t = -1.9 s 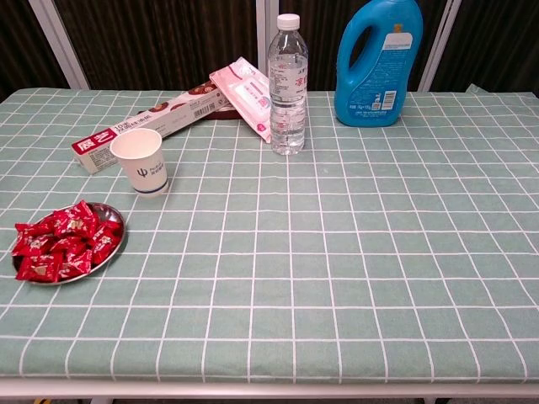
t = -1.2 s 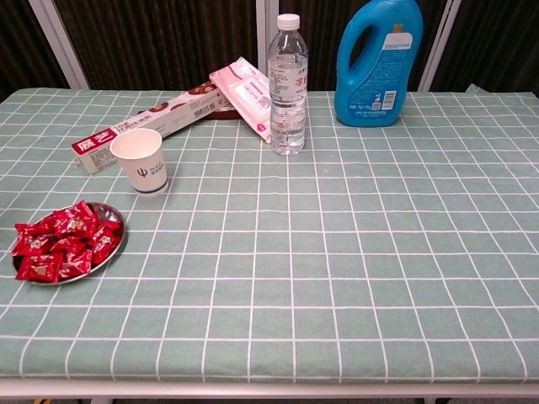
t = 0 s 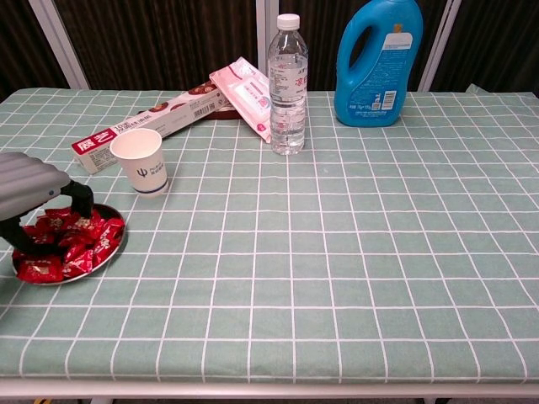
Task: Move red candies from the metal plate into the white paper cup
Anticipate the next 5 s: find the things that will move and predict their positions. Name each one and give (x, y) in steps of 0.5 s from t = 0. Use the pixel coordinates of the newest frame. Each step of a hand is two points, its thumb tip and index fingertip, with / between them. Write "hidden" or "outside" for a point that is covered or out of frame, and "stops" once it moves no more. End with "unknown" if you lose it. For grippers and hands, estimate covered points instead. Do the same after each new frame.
red wrapped candy: (87, 223) (86, 219) (86, 169) (135, 114) (132, 128) hidden hidden hidden hidden hidden hidden
red wrapped candy: (76, 231) (77, 235) (71, 188) (120, 130) (120, 140) hidden hidden hidden hidden hidden hidden
red wrapped candy: (56, 225) (56, 226) (58, 228) (58, 228) (58, 228) (58, 228) (58, 228) (58, 228) (57, 229) (61, 233) (66, 235)
red wrapped candy: (40, 270) (42, 271) (42, 271) (42, 271) (42, 271) (42, 271) (42, 271) (42, 271) (43, 271) (46, 287) (49, 298)
red wrapped candy: (73, 240) (77, 239) (81, 234) (81, 234) (81, 234) (81, 234) (81, 234) (81, 234) (80, 233) (83, 232) (91, 231)
red wrapped candy: (40, 245) (42, 252) (44, 249) (44, 249) (44, 249) (44, 249) (44, 249) (44, 249) (43, 250) (46, 254) (50, 256)
red wrapped candy: (35, 232) (33, 230) (35, 231) (35, 231) (35, 231) (35, 231) (35, 231) (35, 231) (35, 232) (37, 238) (37, 243)
grey and black robot hand: (61, 249)/(87, 216) (57, 243)/(67, 233) (61, 189)/(74, 164) (113, 129)/(125, 108) (110, 136)/(120, 125) (95, 138)/(113, 116) (52, 187)/(79, 154) (24, 234)/(63, 195) (14, 252)/(62, 211) (22, 256)/(63, 219) (32, 257)/(72, 223)

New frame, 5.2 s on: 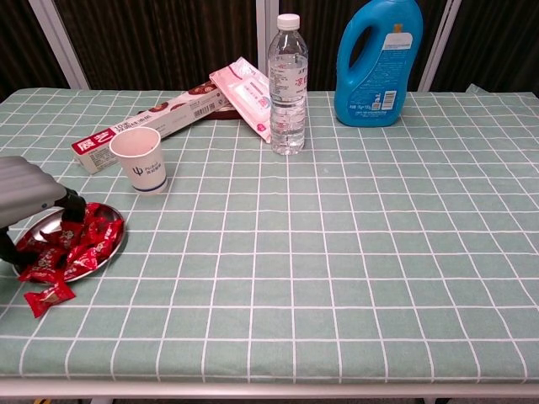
red wrapped candy: (67, 236) (52, 237) (55, 208) (101, 143) hidden hidden hidden hidden hidden hidden hidden
red wrapped candy: (51, 256) (57, 258) (60, 250) (58, 249) (58, 249) (58, 249) (58, 249) (59, 248) (61, 245) stops
grey and black robot hand: (35, 257)/(77, 224) (51, 247)/(71, 229) (67, 216)/(72, 205) (114, 152)/(117, 143) (129, 135)/(146, 118) (91, 186)/(128, 157) (56, 254)/(103, 223) (36, 299)/(87, 272) (26, 306)/(71, 280) (27, 309)/(65, 286) (24, 308)/(56, 290)

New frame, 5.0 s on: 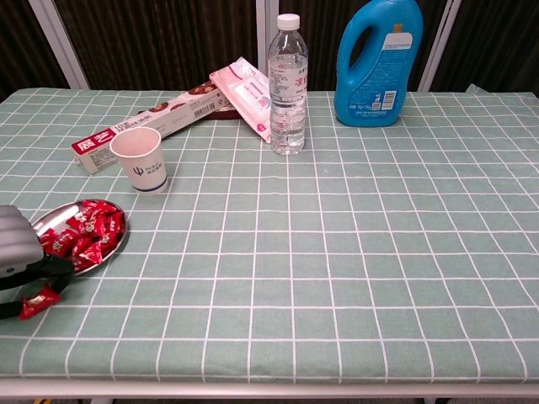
red wrapped candy: (40, 302) (46, 268) (94, 155) (126, 133) (136, 156) stops
red wrapped candy: (95, 225) (95, 225) (95, 225) (95, 225) (95, 225) (95, 225) (95, 225) (88, 230) (79, 222) (79, 164) (120, 125)
red wrapped candy: (63, 242) (63, 242) (62, 244) (61, 244) (61, 244) (61, 245) (60, 247) (54, 251) (48, 250) stops
grey and black robot hand: (24, 308)/(56, 290) (30, 274)/(62, 255) (80, 163)/(102, 143) (111, 134)/(130, 116) (97, 146)/(124, 122) (61, 203)/(90, 178) (74, 232)/(108, 214) (75, 240)/(96, 231) (70, 227)/(82, 215) (73, 170)/(82, 157) (112, 130)/(119, 119)

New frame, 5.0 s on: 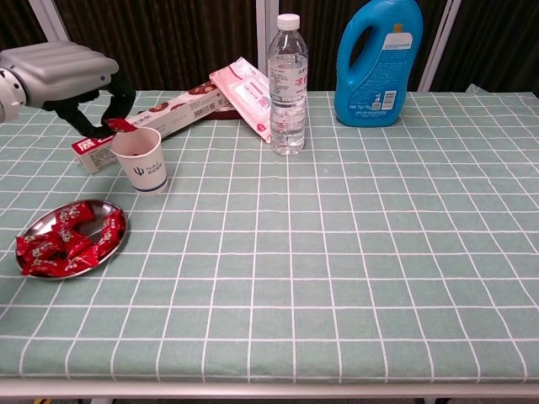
red wrapped candy: (120, 125) (141, 151) hidden hidden hidden hidden hidden hidden hidden hidden hidden
red wrapped candy: (47, 248) (47, 248) (47, 248) (47, 248) (52, 244) (53, 238) (64, 238) (73, 159) (119, 133) (132, 141) (142, 149)
grey and black robot hand: (112, 130)/(119, 119) (126, 136)/(142, 125) (47, 160)/(72, 132) (34, 247)/(67, 212) (40, 253)/(73, 222) (49, 250)/(70, 230) (63, 249)/(75, 231) (75, 169)/(85, 154) (117, 141)/(127, 127) (125, 143)/(137, 133) (112, 138)/(134, 125)

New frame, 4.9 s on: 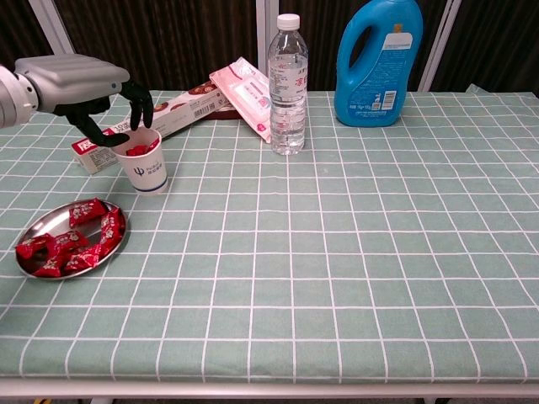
red wrapped candy: (67, 242) (67, 242) (67, 242) (67, 242) (67, 231) (83, 180) (116, 128) (135, 137) (140, 148) stops
grey and black robot hand: (127, 137)/(148, 126) (51, 142)/(75, 119) (49, 251)/(82, 215) (54, 252)/(85, 225) (58, 240)/(76, 220) (79, 188)/(88, 172) (111, 135)/(118, 120) (111, 130)/(124, 112) (63, 158)/(81, 134) (22, 222)/(42, 198) (23, 249)/(48, 220)

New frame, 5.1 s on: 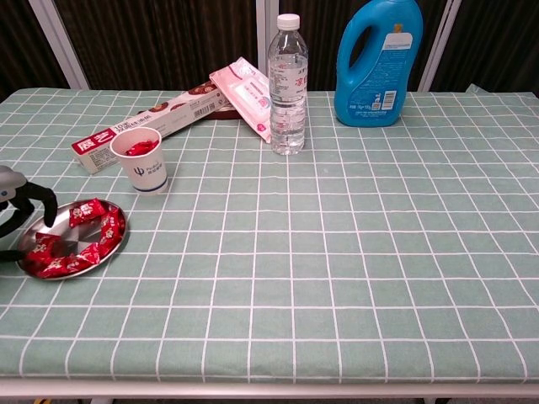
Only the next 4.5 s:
red wrapped candy: (43, 248) (43, 249) (44, 246) (44, 242) (60, 190) (104, 122) (136, 127) (148, 139) stops
grey and black robot hand: (24, 255)/(49, 225) (29, 261)/(61, 229) (33, 260)/(57, 235) (38, 250)/(55, 233) (54, 198)/(71, 183) (99, 129)/(112, 115) (113, 124)/(126, 104) (72, 113)/(95, 73) (54, 211)/(78, 188) (74, 228)/(102, 207)

